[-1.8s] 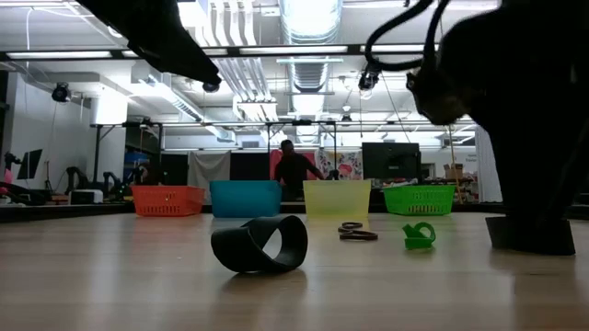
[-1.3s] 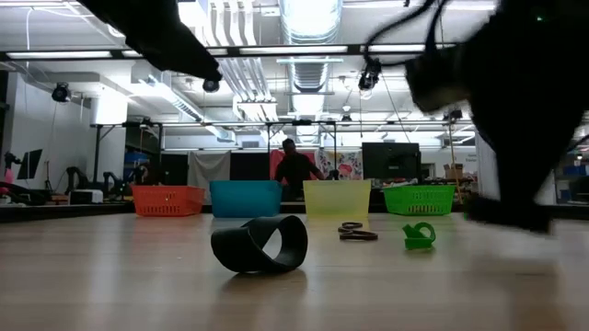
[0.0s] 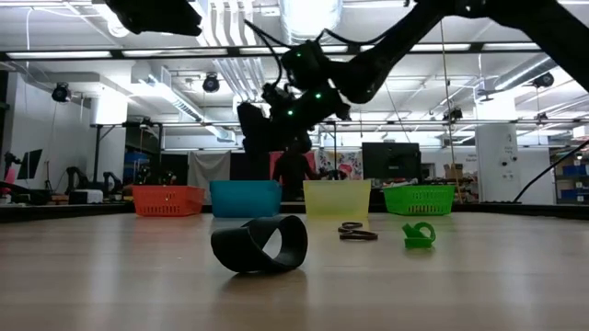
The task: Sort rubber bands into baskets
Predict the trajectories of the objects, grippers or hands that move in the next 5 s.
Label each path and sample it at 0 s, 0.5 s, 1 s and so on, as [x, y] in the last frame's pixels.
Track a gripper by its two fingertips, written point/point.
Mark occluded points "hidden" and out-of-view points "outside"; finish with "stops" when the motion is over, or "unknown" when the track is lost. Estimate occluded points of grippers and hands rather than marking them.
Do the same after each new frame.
thin brown rubber band: [357, 232] [357, 232] [357, 232] [357, 232] [357, 232] [357, 232] [357, 232] [359, 231] [367, 230] [375, 229] [371, 226]
robot's left gripper: [199, 31]/[200, 22] [202, 39]/[204, 31] [202, 40]/[204, 31] [205, 50]/[203, 36] [232, 81]/[231, 72] [292, 107]/[293, 108] [332, 164]/[338, 171] [343, 209]/[349, 220] [346, 232]/[352, 246] [345, 243]/[349, 255] [352, 239]/[352, 239]
robot's right gripper: [250, 147]/[251, 147] [247, 154]/[256, 155] [248, 147]/[263, 149] [276, 86]/[287, 92] [339, 57]/[337, 74] outside/[348, 23] outside/[351, 24] [356, 6]/[351, 30] [357, 11]/[352, 34] stops

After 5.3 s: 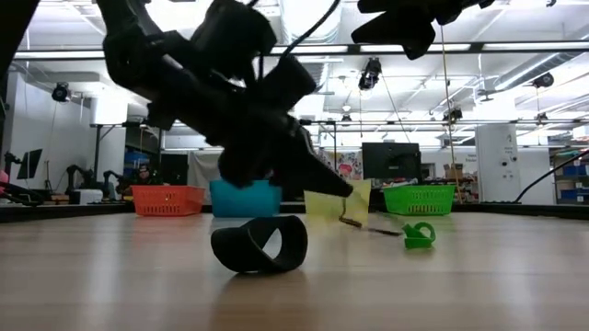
thin brown rubber band: [367, 222] [366, 230] [362, 230] [359, 229] [355, 227] [302, 163] [208, 143] [162, 171] hidden hidden hidden
robot's left gripper: [348, 193]/[348, 193] [337, 176]/[337, 177] [341, 218]/[339, 228] [339, 251]/[339, 259] [343, 232]/[343, 232] [312, 129]/[312, 129] [224, 123]/[224, 123] [172, 157]/[172, 157] [169, 174]/[169, 174] [173, 178]/[179, 180] [188, 158]/[198, 159]
robot's right gripper: [356, 10]/[353, 36] [356, 9]/[352, 34] [356, 10]/[352, 35] [358, 15]/[353, 40] [359, 18]/[355, 43] [360, 21]/[356, 46] [358, 18]/[354, 43] [358, 16]/[353, 41] [358, 16]/[353, 41] [358, 17]/[354, 42] [361, 26]/[357, 51]

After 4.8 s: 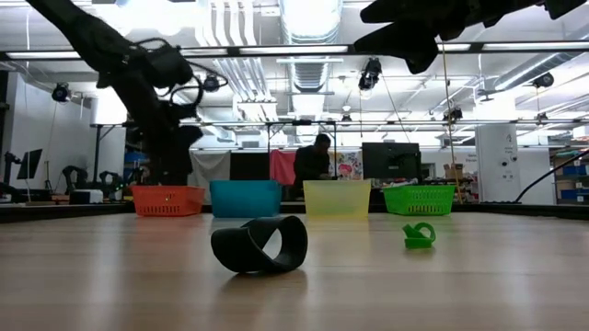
green rubber band: [419, 235] [419, 235] [419, 235] [419, 235] [418, 236] [395, 232] [355, 179] [324, 140] [327, 156] [330, 171] hidden
robot's left gripper: [177, 170]/[187, 173] [202, 126]/[207, 122] [199, 99]/[196, 93] [198, 97]/[195, 90] [199, 103]/[196, 97] [217, 114]/[216, 110] [222, 114]/[221, 110] stops
robot's right gripper: [359, 19]/[354, 44] [364, 53]/[365, 73] [393, 124]/[384, 134] [451, 211]/[428, 210] [429, 252]/[415, 243] [407, 220]/[406, 220] [334, 121]/[334, 121] [328, 139]/[328, 139] [330, 168]/[330, 168] [329, 168]/[330, 168] [325, 165]/[333, 165]

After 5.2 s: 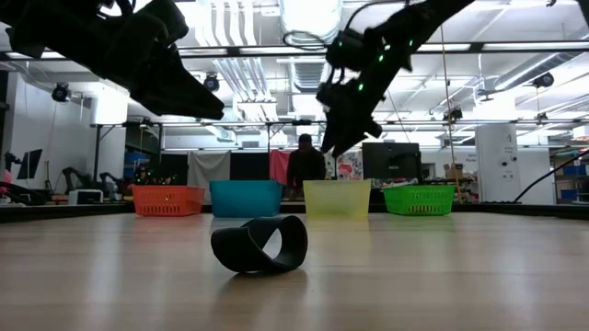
green rubber band: hidden hidden hidden hidden hidden [583, 224] [450, 186] [327, 162] [336, 184] hidden hidden
robot's left gripper: [221, 115]/[222, 108] [221, 115]/[222, 108] [221, 115]/[222, 108] [221, 114]/[221, 109] [220, 116]/[220, 111] [219, 118]/[219, 114] [220, 117]/[221, 110] [223, 112]/[224, 103] [222, 112]/[226, 104] [221, 98]/[225, 83] [215, 94]/[221, 66]
robot's right gripper: [324, 151]/[333, 155] [423, 118]/[415, 132] outside outside outside outside [441, 171]/[441, 171] [322, 142]/[322, 142] [337, 172]/[337, 172] [335, 166]/[343, 165] [325, 128]/[334, 132]

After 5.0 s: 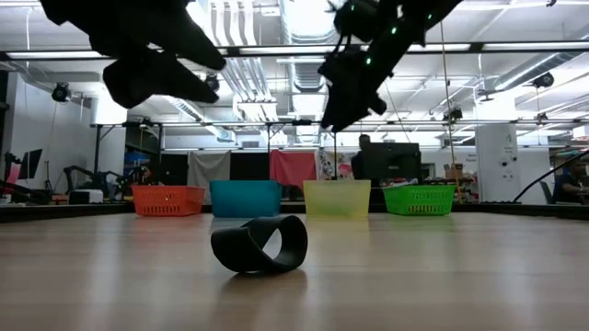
wide black rubber band: [260, 245] [260, 245] [258, 240] [247, 245] [236, 188] [241, 121] [243, 141] [245, 171] hidden hidden hidden
robot's left gripper: [215, 94]/[221, 66] [238, 150]/[257, 139] [242, 185]/[259, 178] [252, 242]/[259, 257] [239, 201]/[239, 202] [242, 132]/[242, 132] [243, 147]/[243, 147] [248, 162]/[252, 162] [246, 137]/[255, 135] [197, 68]/[196, 60] [165, 57]/[161, 49]
robot's right gripper: [325, 128]/[334, 132] [335, 91]/[342, 98] [355, 97]/[362, 104] [353, 101]/[360, 107] [361, 118]/[367, 123] [347, 116]/[354, 119] [340, 127]/[349, 131] [340, 129]/[349, 133] [344, 141]/[350, 143] [361, 94]/[362, 99] [423, 70]/[419, 80]

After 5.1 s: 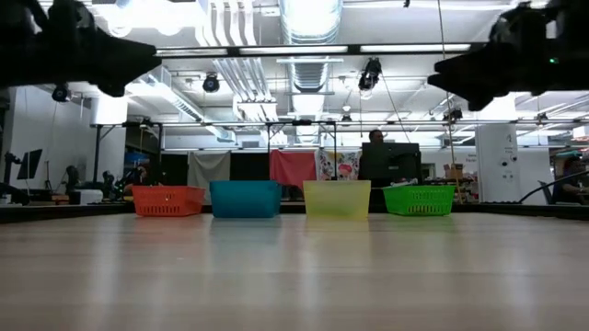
robot's left gripper: [161, 60]/[157, 52] [155, 64]/[147, 58] [149, 78]/[144, 76] [135, 69]/[134, 69] stops
robot's right gripper: [433, 67]/[428, 78] [468, 41]/[455, 52] [478, 38]/[466, 47] [474, 53]/[470, 56] [473, 64]/[469, 66] stops

